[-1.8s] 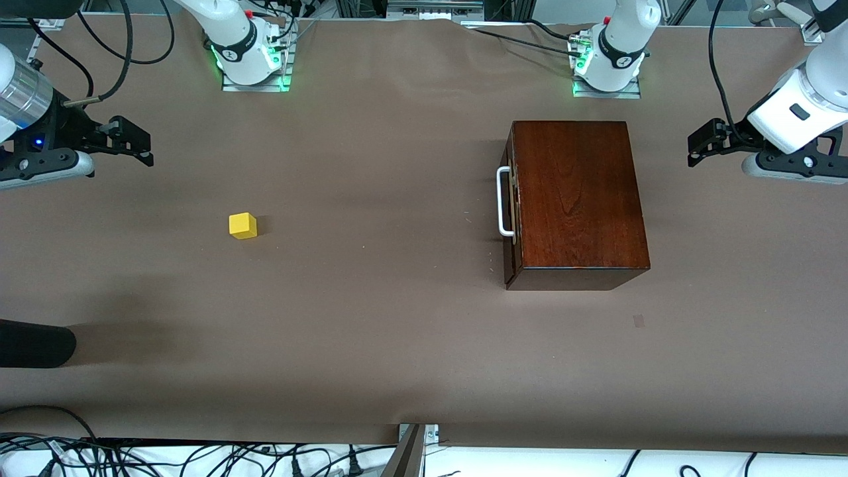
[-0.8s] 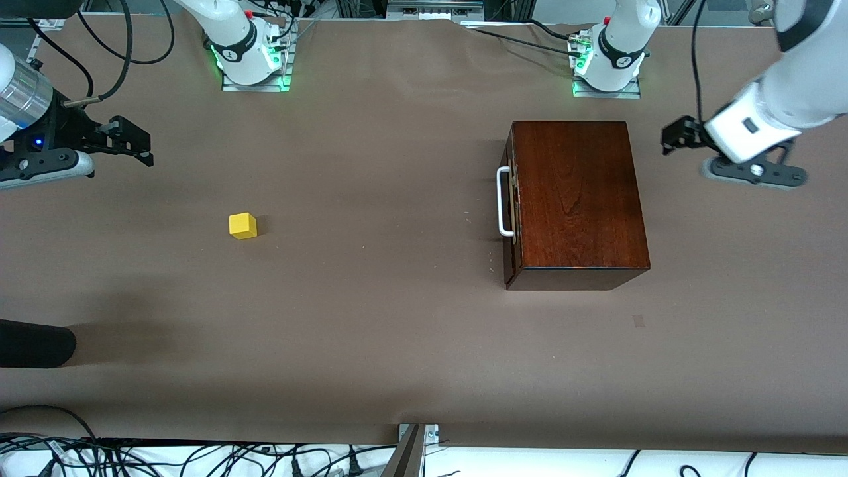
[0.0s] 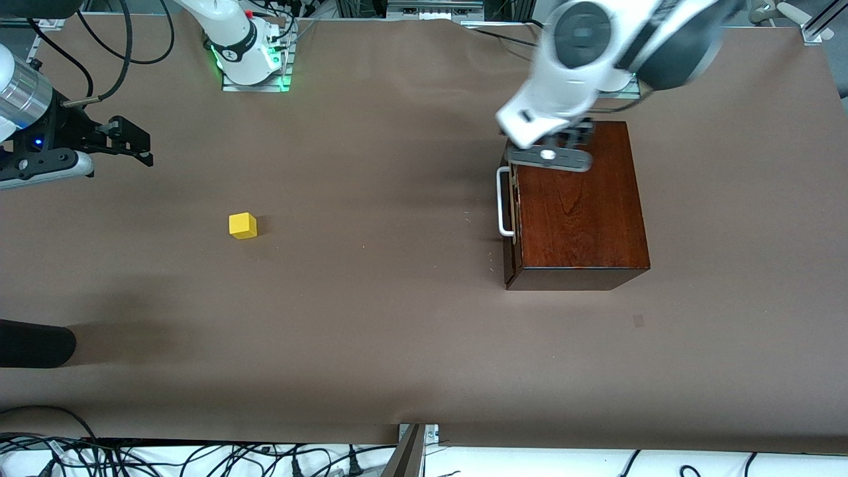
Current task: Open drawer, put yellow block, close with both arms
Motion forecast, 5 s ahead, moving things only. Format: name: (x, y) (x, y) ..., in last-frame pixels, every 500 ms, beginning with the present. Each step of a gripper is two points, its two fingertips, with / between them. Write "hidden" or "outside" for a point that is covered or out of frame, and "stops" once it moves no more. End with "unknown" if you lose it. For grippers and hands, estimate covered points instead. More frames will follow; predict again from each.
wooden drawer with white handle: (559, 203) (559, 203) (559, 203) (559, 203) (559, 203) (554, 203) (541, 202) (527, 202) (520, 201) (515, 201) (511, 201)
robot's left gripper: (517, 138)/(563, 144) (474, 158)/(514, 161) (467, 176)/(505, 178) (470, 188)/(506, 189) (467, 194)/(503, 194) (463, 199)/(498, 197) (433, 197)/(469, 195) (424, 196)/(459, 195) (423, 196)/(459, 195) (416, 191)/(451, 191) (416, 179)/(453, 178)
robot's right gripper: (94, 171)/(148, 162) (94, 171)/(148, 162) (94, 171)/(148, 162) (96, 169)/(149, 159) (96, 169)/(149, 159) (96, 168)/(149, 159) (96, 168)/(149, 159) (96, 168)/(149, 159) (96, 169)/(150, 159) (106, 186)/(158, 177) (128, 208)/(175, 200)

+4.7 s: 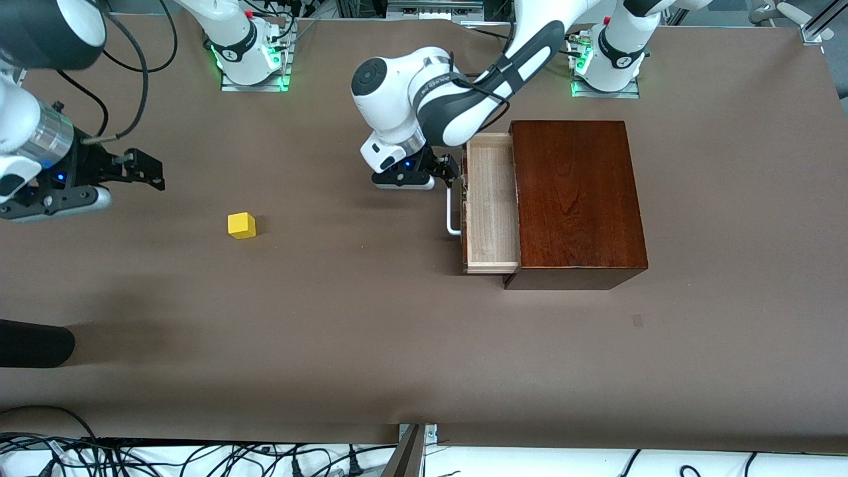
yellow block: (242, 225) (242, 225) (242, 225) (242, 225) (242, 225) (242, 225) (240, 229) (236, 235) (311, 217) (420, 180) (452, 175)
robot's left gripper: (414, 181)/(449, 182) (428, 175)/(468, 171) (520, 180)/(570, 172) (624, 177)/(679, 181) (688, 175)/(742, 177) (687, 171)/(740, 174) (691, 171)/(745, 173) (689, 168)/(743, 171) stops
robot's right gripper: (110, 195)/(160, 187) (146, 217)/(191, 209) (181, 234)/(220, 226) (205, 237)/(241, 230) (214, 229)/(248, 223) (223, 227)/(255, 221) (233, 229)/(252, 226) (219, 237)/(241, 231) (294, 223)/(316, 209) (410, 186)/(427, 167) (475, 169)/(483, 150)

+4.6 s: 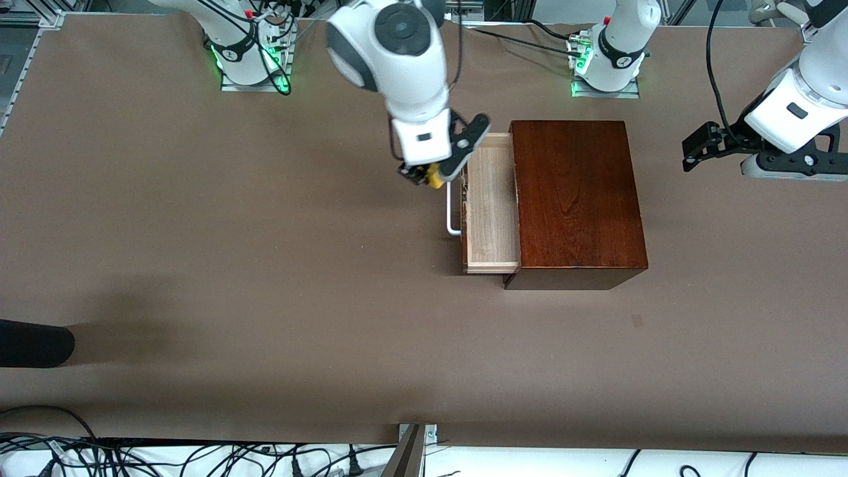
yellow block: (436, 175) (455, 175) (473, 176) (483, 180) (483, 188) stops
robot's left gripper: (686, 166)/(740, 169) (682, 166)/(737, 169) (679, 166)/(734, 169) (680, 166)/(734, 169) (681, 166)/(736, 170) (684, 170)/(739, 174) (675, 163)/(730, 168) (561, 118)/(608, 137) (453, 116)/(477, 148) (439, 156)/(436, 192) (451, 180)/(444, 214)
robot's right gripper: (424, 181)/(440, 161) (477, 170)/(484, 151) (482, 182)/(485, 163) (481, 189)/(481, 171) (480, 198)/(479, 175) (473, 214)/(478, 180) (317, 232)/(353, 191) (159, 228)/(211, 195) (111, 194)/(162, 177) (107, 192)/(157, 180) (93, 193)/(146, 181)

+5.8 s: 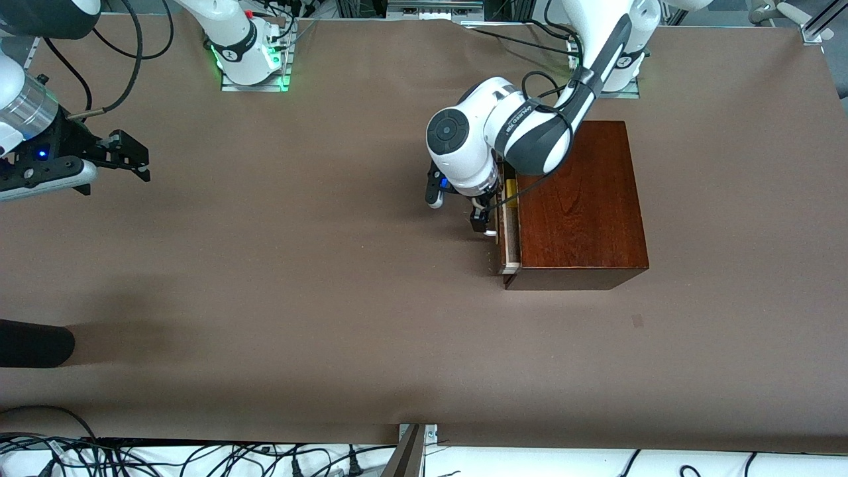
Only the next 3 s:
robot's left gripper: (493, 186)/(487, 222) (502, 184)/(498, 221) (510, 184)/(507, 221) (506, 171)/(516, 211) (583, 171)/(622, 205) (654, 182)/(709, 202) (691, 175)/(746, 179)

